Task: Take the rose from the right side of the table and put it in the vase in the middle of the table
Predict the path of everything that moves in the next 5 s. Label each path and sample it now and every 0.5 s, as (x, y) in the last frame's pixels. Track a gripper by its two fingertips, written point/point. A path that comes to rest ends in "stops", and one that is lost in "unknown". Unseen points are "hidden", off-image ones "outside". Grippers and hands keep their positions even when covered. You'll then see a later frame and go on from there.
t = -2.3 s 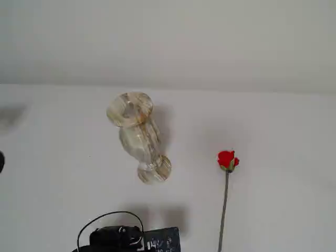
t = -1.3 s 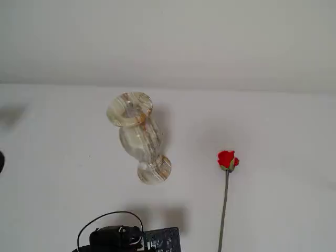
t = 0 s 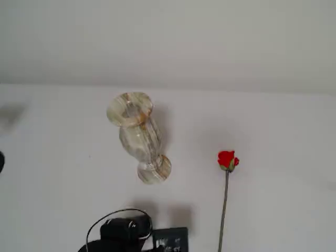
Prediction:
red rose with stem: (226, 201) (226, 201) (226, 201) (226, 201) (226, 201) (225, 200) (224, 195) (216, 167) (207, 132) (145, 89) (65, 48)
black robot gripper: (147, 218)/(143, 220) (180, 176)/(173, 181) (204, 162)/(190, 168) (223, 165)/(200, 174) (241, 169)/(209, 180) (239, 170)/(212, 179) (231, 170)/(219, 175) (222, 138)/(213, 143) (211, 99)/(203, 103) (139, 56)/(132, 61) (47, 16)/(41, 23)

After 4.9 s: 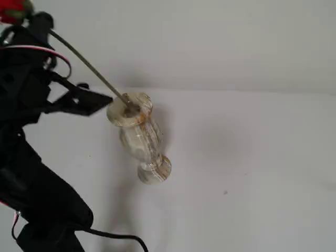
red rose with stem: (66, 50) (86, 53) (123, 66) (146, 83) (144, 98) stops
black robot gripper: (48, 19)/(42, 25) (75, 23)/(69, 29) (125, 29)/(106, 39) (133, 21)/(108, 31) (100, 41)/(95, 44) (104, 101)/(102, 107) (108, 161)/(109, 170) (123, 205)/(123, 213) (142, 222)/(139, 226) (147, 229)/(144, 232) (148, 230)/(144, 233)

